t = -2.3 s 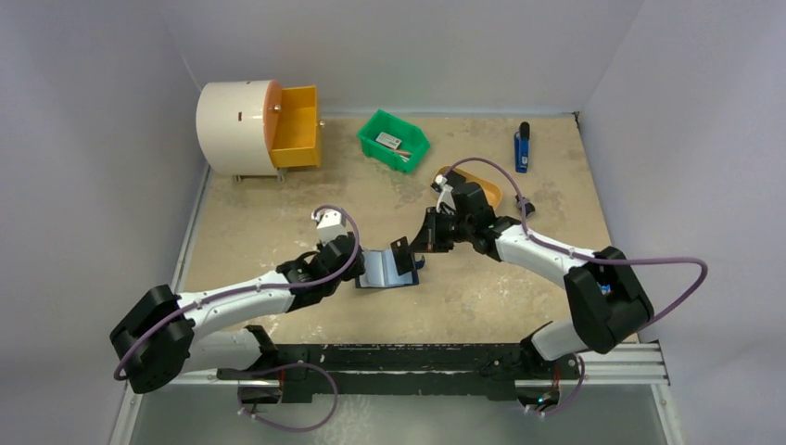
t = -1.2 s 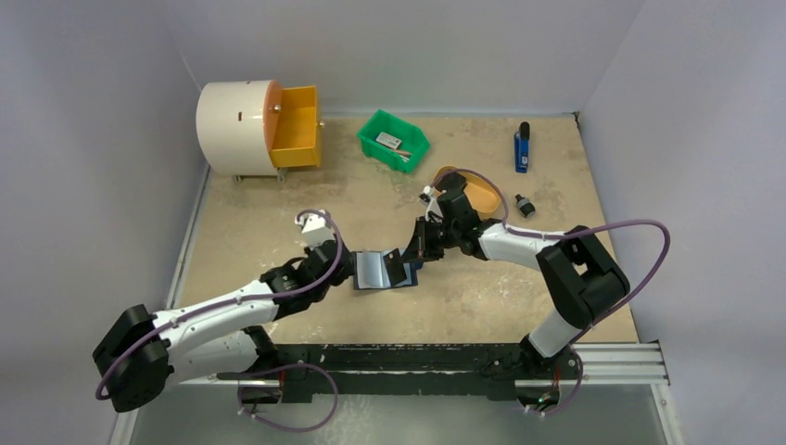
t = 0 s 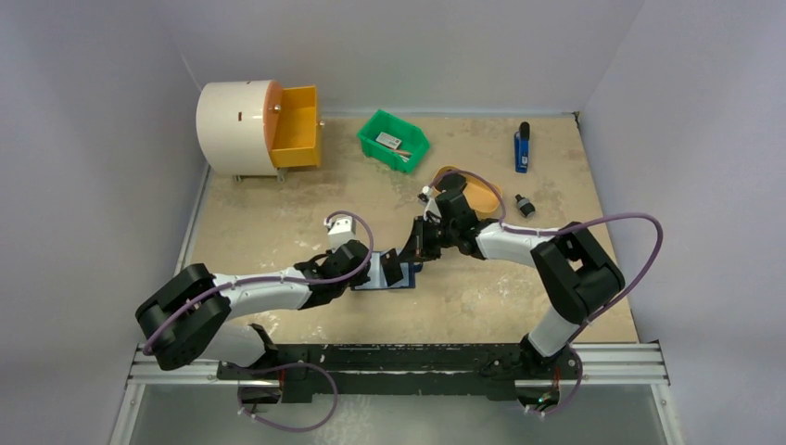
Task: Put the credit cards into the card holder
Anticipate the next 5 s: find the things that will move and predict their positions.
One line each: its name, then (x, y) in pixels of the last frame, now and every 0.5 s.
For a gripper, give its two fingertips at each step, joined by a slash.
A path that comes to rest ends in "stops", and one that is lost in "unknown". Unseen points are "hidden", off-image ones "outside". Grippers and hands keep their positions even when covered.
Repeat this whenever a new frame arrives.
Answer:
black credit card: (391, 267) (387, 269) (384, 268) (380, 267) (376, 270) (374, 271) (372, 272) (372, 273) (375, 274) (385, 274) (389, 274)
robot's left gripper: (360, 268)/(365, 267) (360, 268)/(365, 267) (358, 269)/(363, 268) (357, 269)/(362, 269) (357, 269)/(362, 269) (345, 269)/(351, 268) (349, 271)/(353, 270) (351, 272)/(353, 271) (341, 275)/(342, 275) (347, 272)/(349, 272) (358, 272)/(359, 272)
robot's right gripper: (397, 259)/(397, 259) (394, 262)/(394, 262) (391, 261)/(391, 261) (388, 261)/(388, 261) (382, 264)/(382, 264) (380, 264)/(384, 265) (376, 266)/(380, 267) (375, 272)/(375, 272) (374, 272)/(374, 272) (380, 270)/(388, 271) (383, 271)/(391, 272)

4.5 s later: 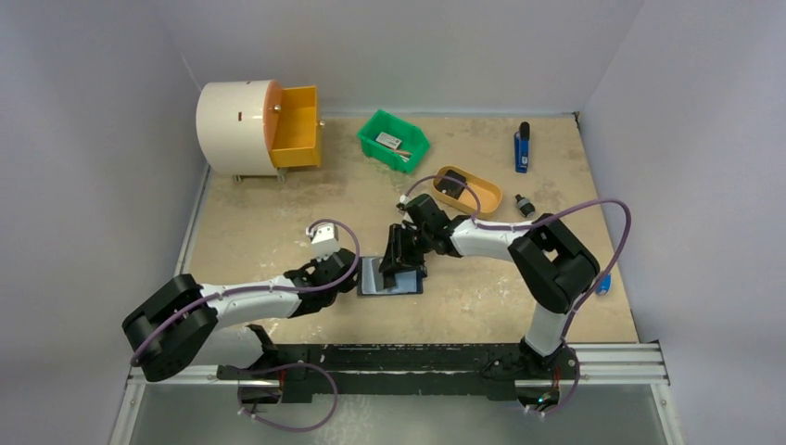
robot's left gripper: (348, 272)/(349, 272) (359, 272)/(360, 272) stops
robot's right gripper: (381, 269)/(389, 271) (383, 271)/(391, 272) (382, 272)/(388, 274) (388, 259)/(406, 260) (405, 263)/(408, 263) (410, 270)/(410, 270) (403, 275)/(403, 275) (395, 277)/(395, 277) (388, 274)/(392, 274) (382, 273)/(398, 275) (381, 274)/(396, 277)

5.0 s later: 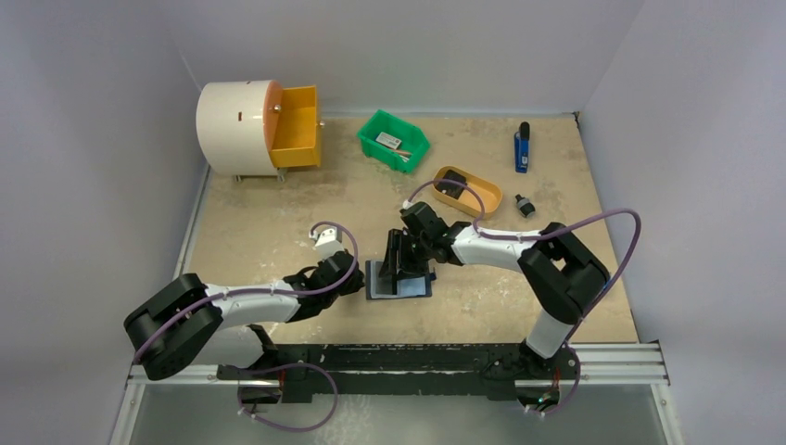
robot's left gripper: (361, 274)/(362, 273) (362, 273)/(363, 273) (362, 273)/(363, 273) (358, 274)/(359, 274) (347, 251)/(370, 246) (360, 248)/(383, 244) (343, 251)/(367, 245) stops
robot's right gripper: (381, 275)/(396, 277) (377, 274)/(392, 276) (383, 273)/(397, 275) (383, 272)/(396, 273) (424, 231)/(438, 232) (465, 202)/(476, 209) (456, 170)/(469, 182) (453, 179)/(466, 190) (454, 183)/(463, 190) stops

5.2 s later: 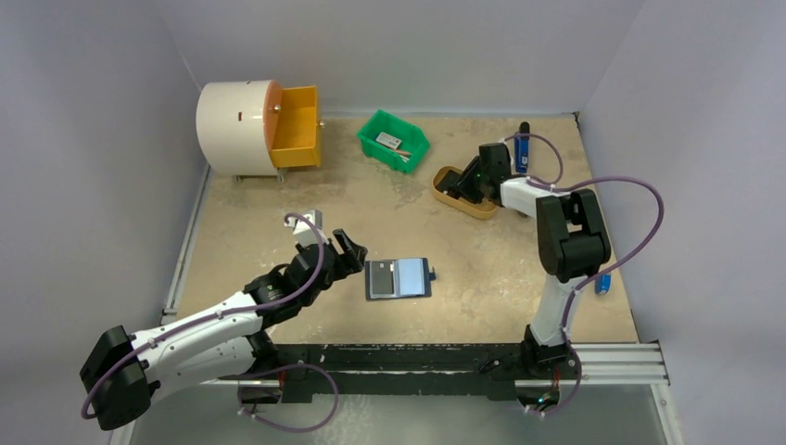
black credit card: (452, 183) (453, 183) (455, 183) (456, 183) (455, 176) (454, 166) (441, 183) (422, 217) (416, 245) (423, 269) (428, 284)
robot's left gripper: (342, 255)/(365, 249) (342, 258)/(365, 252) (342, 258)/(365, 252) (343, 258)/(365, 252) (343, 257)/(365, 251) (337, 253)/(359, 246) (335, 236)/(358, 227) (335, 235)/(359, 226) (358, 253)/(385, 250) (377, 260)/(401, 259) (385, 263)/(407, 262)
robot's right gripper: (453, 186)/(459, 192) (458, 189)/(462, 193) (461, 187)/(462, 188) (463, 186)/(463, 186) (466, 174)/(466, 174) (466, 165)/(466, 165) (459, 170)/(459, 170) (438, 185)/(438, 185) (436, 272)/(436, 272) (435, 284)/(435, 284) (431, 283)/(431, 283)

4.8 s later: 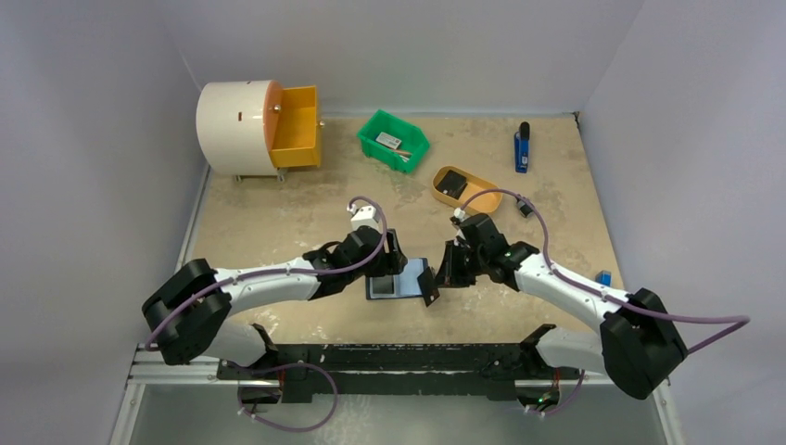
black credit card: (427, 285) (429, 283) (430, 280) (432, 280) (434, 279) (430, 281) (425, 284) (419, 284) (417, 285) (412, 286) (405, 287)
robot's right gripper: (433, 284)/(433, 284) (428, 282)/(428, 282) (434, 279)/(434, 279) (438, 278)/(438, 278) (439, 277)/(439, 277) (438, 279)/(438, 279) (430, 281)/(430, 281) (424, 281)/(424, 281) (417, 282)/(417, 282) (413, 282)/(413, 282) (408, 285)/(408, 285)

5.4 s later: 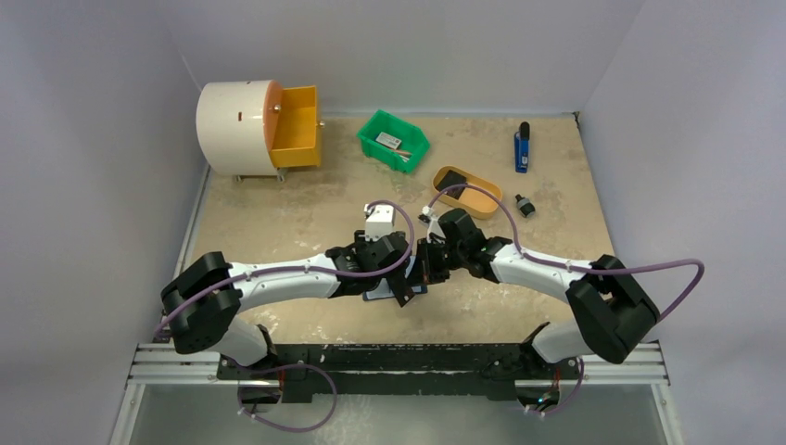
black credit card: (400, 288) (402, 283) (405, 277) (407, 277) (410, 281) (413, 282) stops
robot's left gripper: (377, 257)/(400, 258) (369, 267)/(382, 268) (359, 269)/(376, 270) (363, 273)/(383, 274) (372, 273)/(389, 275) (370, 264)/(388, 265) (379, 257)/(396, 257) (377, 264)/(394, 263) (378, 268)/(395, 267) (385, 267)/(402, 267) (395, 267)/(411, 267)
robot's right gripper: (405, 284)/(405, 284) (408, 279)/(408, 279) (409, 278)/(409, 278) (413, 278)/(413, 278) (414, 279)/(414, 279) (417, 279)/(417, 279) (422, 280)/(422, 280) (421, 280)/(421, 280) (421, 280)/(421, 280) (421, 281)/(421, 281) (428, 278)/(428, 278)

